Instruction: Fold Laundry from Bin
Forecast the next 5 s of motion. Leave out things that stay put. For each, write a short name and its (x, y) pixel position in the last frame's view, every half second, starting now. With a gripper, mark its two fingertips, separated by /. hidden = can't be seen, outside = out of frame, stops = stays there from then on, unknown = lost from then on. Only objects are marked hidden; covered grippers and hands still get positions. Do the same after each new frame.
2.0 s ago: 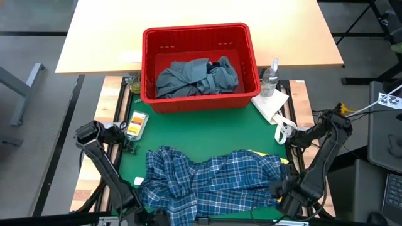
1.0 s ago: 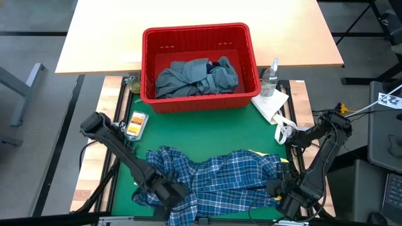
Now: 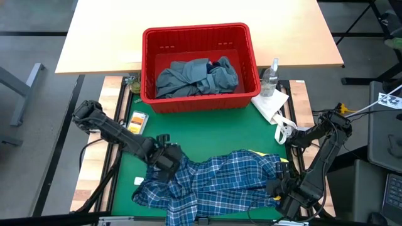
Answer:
left gripper: (178, 157)/(164, 159) (176, 157)/(162, 158) (173, 158)/(162, 157) (170, 159)/(164, 159) (170, 164)/(166, 165) (168, 171)/(166, 173) (168, 171)/(166, 173) (168, 171)/(166, 173) (168, 171)/(166, 173) (165, 172)/(163, 174) (158, 173)/(156, 176)

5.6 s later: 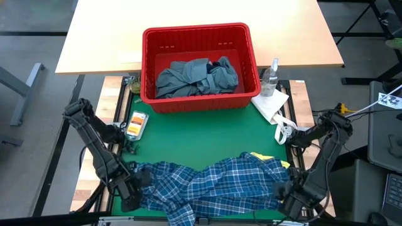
left gripper: (150, 176)/(148, 179) (151, 178)/(150, 182) (155, 180)/(152, 188) (157, 177)/(153, 185) (159, 173)/(154, 182) (161, 170)/(155, 180) (162, 168)/(155, 179) (162, 166)/(156, 178) (163, 166)/(156, 177) (161, 167)/(157, 174) (157, 166)/(154, 169)
right gripper: (273, 188)/(274, 191) (271, 194)/(273, 200) (270, 193)/(273, 202) (272, 194)/(275, 202) (275, 194)/(277, 203) (275, 192)/(277, 201) (265, 181)/(268, 190) (256, 170)/(260, 179) (250, 162)/(254, 172) (250, 161)/(253, 168) (251, 162)/(253, 166)

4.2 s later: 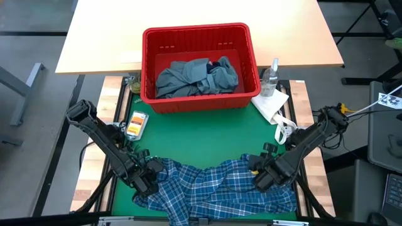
left gripper: (163, 166)/(156, 177) (160, 168)/(158, 171) (155, 165)/(152, 168) (151, 163)/(149, 167) (149, 162)/(146, 165) (149, 164)/(146, 167) (149, 168)/(147, 172) (150, 171)/(148, 175) (151, 174)/(148, 178) (150, 174)/(148, 178) (146, 176)/(144, 180)
right gripper: (249, 160)/(253, 169) (250, 162)/(252, 167) (252, 161)/(254, 165) (257, 162)/(259, 166) (262, 163)/(264, 166) (263, 163)/(264, 166) (262, 163)/(264, 166) (261, 160)/(264, 165) (260, 158)/(263, 164) (256, 156)/(260, 164) (253, 155)/(259, 164)

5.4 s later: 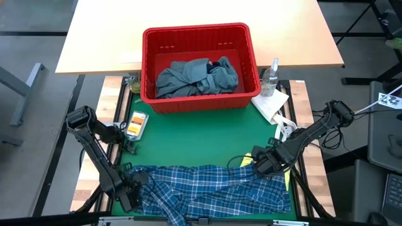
left gripper: (148, 175)/(145, 183) (155, 176)/(150, 185) (152, 174)/(148, 180) (145, 170)/(143, 173) (141, 169)/(139, 173) (139, 170)/(137, 173) (138, 171)/(136, 177) (141, 178)/(139, 186) (144, 180)/(141, 190) (146, 179)/(142, 189) (147, 177)/(143, 187)
right gripper: (252, 154)/(258, 163) (251, 156)/(256, 164) (254, 157)/(257, 161) (258, 157)/(260, 160) (263, 157)/(265, 160) (263, 156)/(266, 159) (261, 154)/(264, 159) (252, 163)/(256, 172) (250, 174)/(254, 183) (254, 182)/(257, 190) (258, 189)/(261, 196)

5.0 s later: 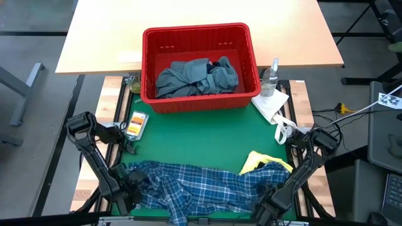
left gripper: (147, 177)/(143, 187) (147, 182)/(143, 191) (152, 182)/(147, 192) (160, 179)/(153, 190) (158, 180)/(153, 187) (151, 186)/(150, 190) (146, 193)/(144, 196) (144, 191)/(142, 195) (141, 189)/(140, 193) (148, 190)/(145, 200) (157, 208)/(153, 216)
right gripper: (258, 189)/(261, 196) (251, 204)/(255, 212) (247, 211)/(251, 219) (245, 211)/(249, 220) (245, 208)/(248, 215) (245, 202)/(247, 207) (246, 203)/(248, 207) (250, 197)/(252, 202) (254, 191)/(256, 196) (252, 192)/(254, 201) (251, 193)/(253, 202)

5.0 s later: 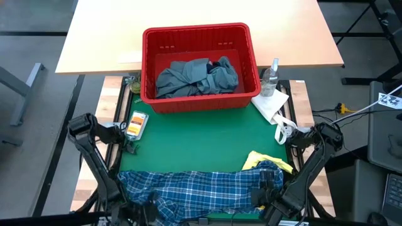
left gripper: (157, 207)/(153, 215) (158, 216)/(153, 223) (157, 217)/(152, 225) (160, 217)/(156, 223) (165, 216)/(162, 220) (178, 205)/(176, 209) (191, 189)/(188, 193) (197, 180)/(193, 185) (197, 179)/(191, 186) (188, 186)/(181, 194) (170, 201)/(163, 210)
right gripper: (251, 193)/(253, 202) (249, 194)/(252, 204) (249, 195)/(251, 204) (249, 195)/(251, 204) (248, 195)/(251, 205) (243, 202)/(245, 211) (238, 205)/(241, 215) (236, 205)/(239, 215) (233, 206)/(236, 215) stops

